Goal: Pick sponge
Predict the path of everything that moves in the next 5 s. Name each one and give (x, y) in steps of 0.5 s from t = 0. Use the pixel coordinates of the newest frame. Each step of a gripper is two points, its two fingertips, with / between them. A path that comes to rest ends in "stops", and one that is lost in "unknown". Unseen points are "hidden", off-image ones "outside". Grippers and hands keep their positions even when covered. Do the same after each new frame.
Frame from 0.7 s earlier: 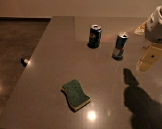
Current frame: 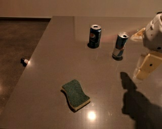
green and yellow sponge: (75, 95) (75, 95) (75, 95) (75, 95) (75, 95) (75, 95) (75, 95) (73, 95) (73, 91) (76, 83) (81, 73)
robot gripper: (131, 39)/(135, 81) (119, 49)/(124, 93) (107, 58)/(112, 105) (101, 64)/(103, 111) (95, 70)/(93, 118) (90, 75)/(85, 123) (85, 79)/(80, 121) (80, 85)/(75, 112) (80, 83)/(76, 104) (83, 76)/(79, 95) (89, 66)/(85, 85)

